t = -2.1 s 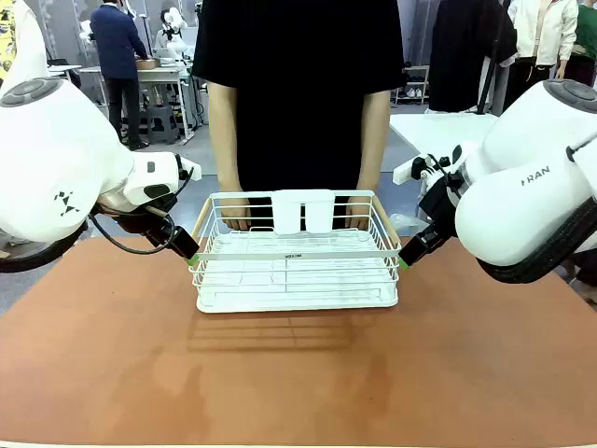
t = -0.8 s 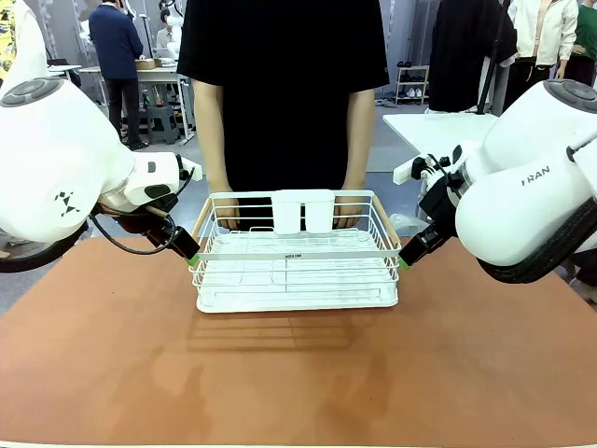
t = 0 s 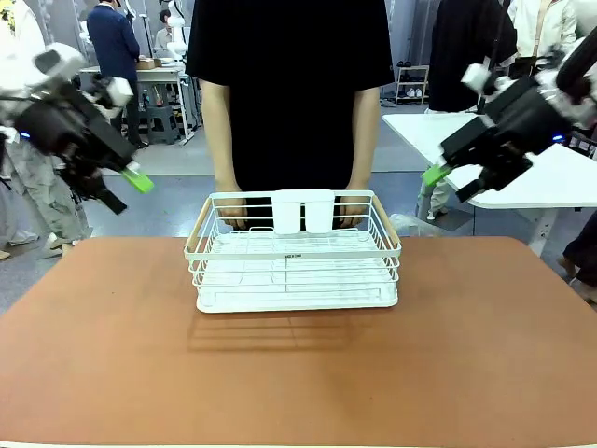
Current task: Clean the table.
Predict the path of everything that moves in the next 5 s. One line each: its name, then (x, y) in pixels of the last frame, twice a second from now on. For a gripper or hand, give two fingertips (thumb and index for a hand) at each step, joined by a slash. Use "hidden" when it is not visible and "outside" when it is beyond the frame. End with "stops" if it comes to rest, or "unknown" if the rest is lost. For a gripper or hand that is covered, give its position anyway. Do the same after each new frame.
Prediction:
hand on the left: (246, 222)/(243, 230) (248, 222)/(244, 230) (249, 221)/(245, 230) (250, 220)/(246, 230) (248, 221)/(245, 230) (245, 222)/(241, 230) (244, 226)/(239, 235) (270, 219)/(264, 228) (312, 202)/(307, 211) (335, 189)/(327, 198) (328, 191)/(319, 200)
hand on the right: (340, 220)/(343, 228) (341, 220)/(345, 228) (343, 220)/(346, 228) (344, 219)/(347, 228) (343, 219)/(345, 228) (338, 218)/(341, 226) (339, 201)/(341, 210) (378, 174)/(385, 179) (441, 145)/(455, 144) (479, 140)/(493, 140) (493, 134)/(501, 137)
robot's left gripper: (148, 193)/(125, 211) (55, 148)/(52, 195) outside outside outside stops
robot's right gripper: (458, 197)/(428, 180) (546, 199)/(536, 151) outside outside outside stops

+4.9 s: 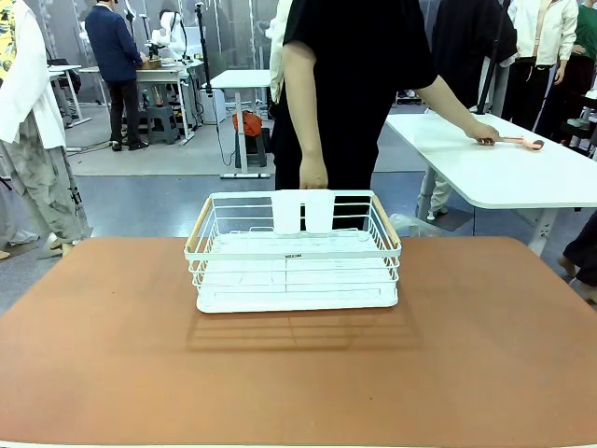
pink lint roller: (521, 143) (530, 121) (493, 92) (351, 133) (273, 132) (189, 137) (110, 138) (104, 141) (104, 148) (102, 149) (93, 148)
hand on the left: (325, 190)/(316, 200) (340, 191)/(331, 201) (328, 193)/(321, 203) (323, 149)/(324, 158) (265, 127)/(268, 139) (181, 130)/(181, 140) (101, 130)/(88, 130) (98, 131)/(83, 132) (101, 138)/(86, 138) (98, 138)/(82, 140) (89, 137)/(73, 138)
hand on the right: (491, 139)/(499, 141) (504, 114)/(510, 119) (505, 74)/(516, 63) (368, 108)/(375, 116) (282, 117)/(279, 112) (305, 143)/(303, 151) (360, 207)/(365, 217) (383, 211)/(388, 221) (395, 217)/(396, 226) (383, 212)/(386, 222) (378, 212)/(382, 222)
robot's left gripper: outside outside outside outside outside outside outside outside outside (14, 101)/outside (48, 99)/(25, 147)

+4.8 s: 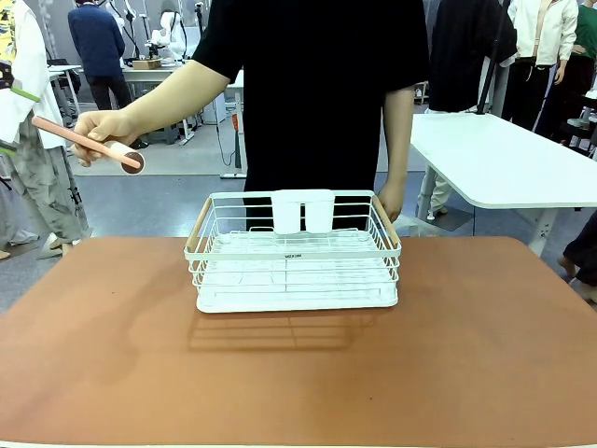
hand on the left: (91, 136)/(75, 138) (87, 138)/(71, 139) (84, 139)/(68, 140) (83, 140)/(67, 141) (84, 142)/(68, 142) (85, 142)/(69, 142) (111, 159)/(98, 160) (155, 187)/(146, 191) (199, 215)/(194, 222) (212, 215)/(201, 222) (225, 215)/(208, 222)
hand on the right: (380, 213)/(383, 223) (375, 210)/(379, 220) (375, 210)/(380, 220) (375, 211)/(380, 221) (375, 211)/(380, 221) (375, 211)/(380, 221) (379, 213)/(384, 223) (387, 217)/(391, 226) (395, 221)/(397, 230) (383, 221)/(392, 228) (371, 221)/(387, 227)
robot's left gripper: (38, 102)/(16, 150) (54, 100)/(31, 147) (59, 106)/(37, 153) (62, 121)/(47, 153) (63, 131)/(56, 146) stops

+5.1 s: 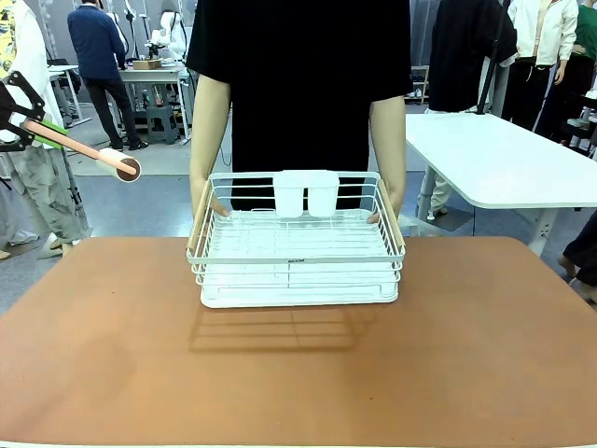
white wire dish rack: (297, 241) (303, 205) (310, 169) (316, 133) (285, 130) (259, 124) (277, 120) (281, 121) (285, 122) (288, 122) (282, 122)
pink lint roller: (88, 152) (89, 161) (90, 170) (91, 178) (104, 214) (107, 217) (133, 235) (141, 239) (148, 242) (155, 245) (164, 250)
hand on the left: (228, 215)/(209, 222) (234, 186)/(216, 194) (241, 157)/(224, 165) (247, 129)/(231, 136) (225, 125)/(211, 133) (204, 121)/(191, 132) (221, 117)/(208, 126) (225, 116)/(212, 126) (229, 115)/(215, 125) (233, 115)/(219, 125) (227, 115)/(214, 125)
hand on the right: (368, 221)/(386, 227) (375, 191)/(391, 197) (381, 160)/(396, 166) (387, 130)/(401, 136) (354, 125)/(366, 132) (322, 112)/(331, 122) (341, 109)/(351, 119) (346, 110)/(355, 121) (351, 112)/(359, 122) (355, 113)/(363, 123) (350, 114)/(358, 124)
robot's left gripper: (65, 134)/(60, 145) (65, 134)/(60, 145) (65, 134)/(60, 145) (72, 155)/(65, 164) (86, 192)/(79, 198) (88, 194)/(81, 200) (115, 214)/(110, 220) (128, 221)/(123, 227) (137, 225)/(132, 231) (138, 226)/(133, 231) (148, 235)/(143, 240)

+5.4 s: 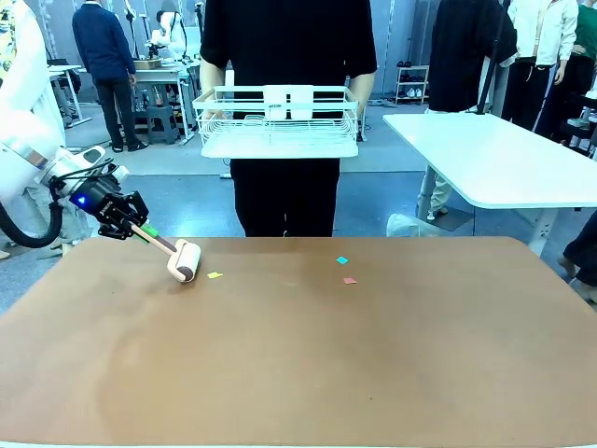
pink lint roller: (172, 254) (191, 256) (206, 256) (227, 258) (249, 259) (270, 259) (291, 260) (314, 261) (334, 261) (345, 261) (348, 259)
yellow paper scrap: (215, 275) (215, 275) hidden hidden hidden hidden hidden hidden hidden (355, 259) (360, 258)
robot's left gripper: (155, 237)/(150, 242) (174, 238)/(169, 243) (189, 239)/(183, 244) (211, 241)/(206, 246) (231, 243)/(226, 248) (253, 247)/(248, 252) (275, 248)/(269, 254) (296, 250)/(290, 255) (316, 253)/(310, 259) (327, 260)/(322, 266) (334, 259)/(328, 264)

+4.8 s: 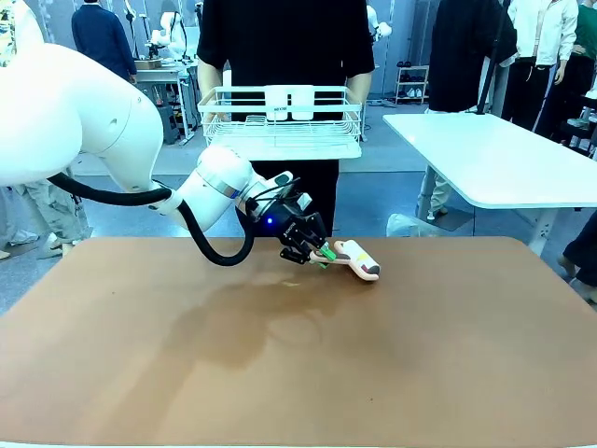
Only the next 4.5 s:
white wire dish rack: (281, 124) (282, 125) (285, 127) (290, 129) (299, 133) (304, 136) (294, 140) (280, 142) (269, 149) (271, 176)
pink lint roller: (349, 259) (344, 256) (319, 243) (270, 225) (197, 200) (133, 179) (112, 180) stops
yellow paper scrap: (362, 257) (354, 256) (330, 245) (282, 228) (210, 205) (146, 187) (124, 188) stops
hand on the left: (226, 118)/(213, 127) (227, 119)/(214, 128) (228, 121)/(215, 130) (234, 122)/(220, 132) (245, 121)/(231, 131) (251, 121)/(236, 132) (235, 126)/(222, 136) (218, 128)/(206, 140) (206, 135)/(194, 147) (210, 159)/(196, 166)
hand on the right: (345, 117)/(355, 127) (346, 117)/(356, 127) (348, 118)/(358, 128) (353, 120)/(363, 130) (361, 121)/(371, 131) (367, 123)/(376, 133) (357, 125)/(369, 135) (344, 125)/(355, 136) (334, 130)/(346, 141) (340, 157)/(355, 165)
robot's left gripper: (333, 262)/(328, 267) (329, 256)/(324, 262) (301, 240)/(296, 245) (253, 226)/(247, 231) (181, 210)/(174, 213) (116, 175)/(107, 177) (96, 177)/(86, 178) stops

